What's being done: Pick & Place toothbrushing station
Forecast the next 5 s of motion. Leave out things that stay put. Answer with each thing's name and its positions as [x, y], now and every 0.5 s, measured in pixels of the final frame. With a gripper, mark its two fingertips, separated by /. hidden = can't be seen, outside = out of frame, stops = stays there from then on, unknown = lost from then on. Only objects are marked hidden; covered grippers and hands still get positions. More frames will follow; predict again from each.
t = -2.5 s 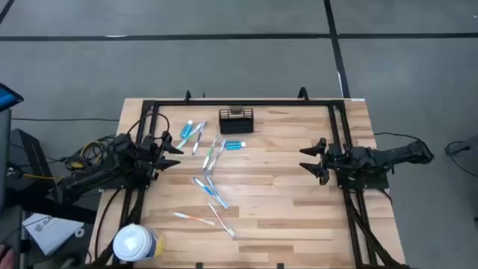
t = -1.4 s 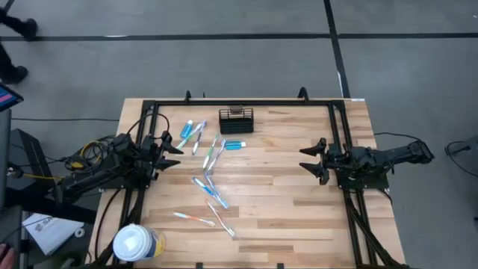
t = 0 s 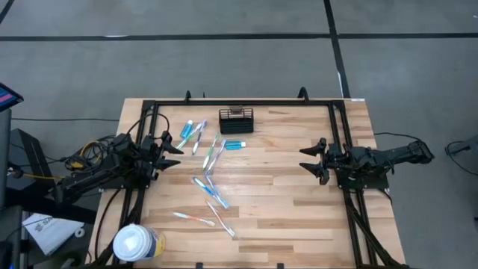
robot's left gripper: [184, 153]/[181, 161] [184, 153]/[181, 161] [184, 153]/[181, 161] [184, 153]/[181, 161] [184, 153]/[181, 161] [184, 144]/[182, 153] [185, 135]/[185, 142] [188, 135]/[188, 142] [183, 123]/[184, 127] [176, 111]/[173, 117] [211, 105]/[211, 112]
robot's right gripper: [299, 163]/[299, 151] [299, 163]/[299, 151] [299, 163]/[299, 151] [299, 163]/[299, 151] [299, 163]/[299, 151] [299, 163]/[299, 151] [299, 160]/[300, 149] [300, 152]/[302, 141] [312, 131]/[311, 126] [311, 112]/[311, 103] [313, 87]/[322, 75]

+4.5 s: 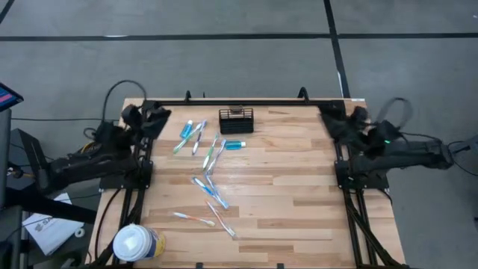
blue mouthwash bottle: [187, 129] [187, 129] [187, 129] [187, 129] [187, 129] [187, 129] [187, 129] [186, 130] [188, 126] [198, 99] [215, 95]
robot's left gripper: [176, 111]/[173, 117] [211, 105]/[211, 112] [212, 116]/[214, 122] [188, 114]/[193, 117] [187, 123]/[193, 126] [189, 117]/[196, 120] [189, 123]/[195, 126] [187, 127]/[191, 130] [191, 125]/[193, 126] [200, 90]/[203, 91] [212, 84]/[214, 86]
robot's right gripper: [311, 112]/[311, 103] [313, 87]/[322, 75] [308, 89]/[317, 76] [305, 94]/[313, 81] [307, 92]/[315, 78] [309, 89]/[317, 76] [309, 87]/[317, 75] [309, 88]/[317, 75] [309, 88]/[317, 75] [311, 85]/[319, 72] [311, 85]/[319, 72]

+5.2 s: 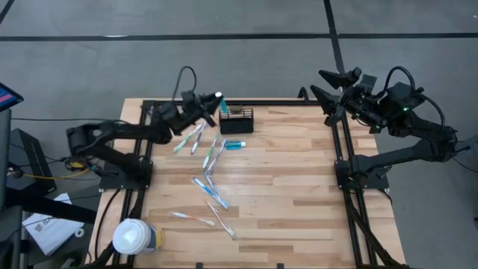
blue mouthwash bottle: [223, 103] [232, 112] [233, 116] [233, 115] [234, 117] [235, 120] [238, 122] stops
robot's left gripper: [222, 95]/[224, 97] [231, 103]/[233, 106] [233, 108]/[235, 110] [232, 107]/[235, 109] [234, 106]/[236, 109] [236, 113]/[238, 116] [237, 113]/[240, 117] [236, 111]/[242, 119] [235, 95]/[241, 104] [225, 109]/[228, 118] [221, 142]/[222, 150]
robot's right gripper: [311, 86]/[319, 72] [309, 92]/[315, 77] [300, 100]/[306, 84] [297, 102]/[304, 85] [295, 105]/[302, 88] [295, 107]/[301, 90] [295, 107]/[301, 90] [295, 107]/[301, 89] [297, 103]/[303, 85] [288, 103]/[297, 90] [267, 128]/[271, 116]

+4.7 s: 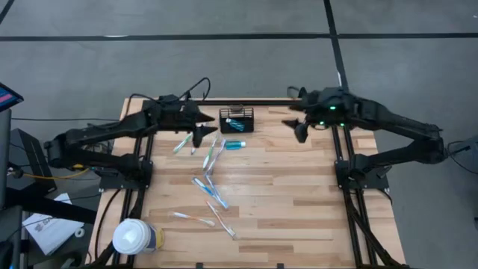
robot's left gripper: [214, 121]/[217, 130] [230, 149]/[231, 157] [235, 147]/[237, 155] [233, 137]/[235, 146] [233, 140]/[234, 149] [238, 140]/[238, 148] [228, 113]/[231, 121] [210, 112]/[214, 121] [208, 110]/[211, 119] [207, 110]/[210, 118] [208, 113]/[211, 122]
robot's right gripper: [279, 124]/[285, 112] [269, 121]/[274, 109] [278, 114]/[283, 101] [277, 115]/[281, 103] [276, 113]/[280, 100] [277, 110]/[281, 98] [271, 137]/[273, 125] [244, 151]/[247, 142] [239, 157]/[242, 149] [241, 152]/[243, 141] [243, 148]/[244, 137]

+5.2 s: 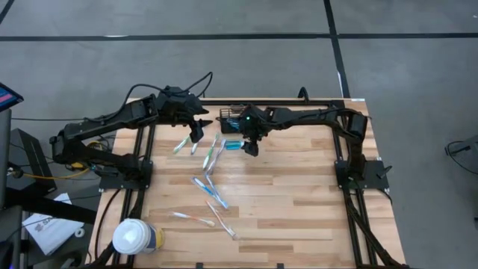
robot's left gripper: [208, 113]/[212, 121] [209, 112]/[212, 120] [210, 112]/[213, 121] [211, 111]/[214, 119] [212, 111]/[215, 120] [212, 111]/[215, 119] [212, 111]/[215, 119] [212, 123]/[214, 131] [217, 140]/[219, 147] [231, 144]/[231, 144] [234, 144]/[234, 144]
robot's right gripper: [242, 149]/[243, 140] [241, 150]/[242, 144] [239, 153]/[241, 146] [235, 151]/[238, 144] [233, 145]/[233, 145] [234, 142]/[234, 142] [234, 141]/[234, 141] [232, 153]/[232, 153] [230, 136]/[230, 136] [237, 127]/[237, 127] [236, 130]/[236, 130]

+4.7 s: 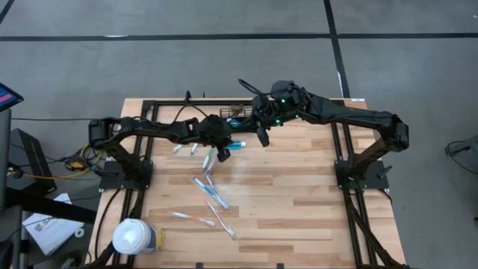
blue mouthwash bottle: [235, 145] [235, 145] [236, 145] [236, 145] [240, 147] [245, 152] stops
robot's left gripper: [233, 142]/[233, 142] [234, 143]/[234, 143] [233, 140]/[233, 140] [234, 141]/[234, 141] [235, 147]/[235, 147] [248, 165]/[248, 165] [241, 139]/[241, 139] [245, 143]/[245, 143] [249, 151]/[249, 151] [217, 136]/[217, 136] [200, 139]/[200, 139]
robot's right gripper: [236, 128]/[236, 128] [237, 130]/[237, 130] [237, 130]/[237, 130] [237, 135]/[237, 135] [236, 134]/[236, 134] [237, 133]/[237, 133] [237, 133]/[237, 133] [238, 134]/[238, 134] [247, 145]/[247, 145] [259, 156]/[259, 156] [247, 153]/[247, 153]

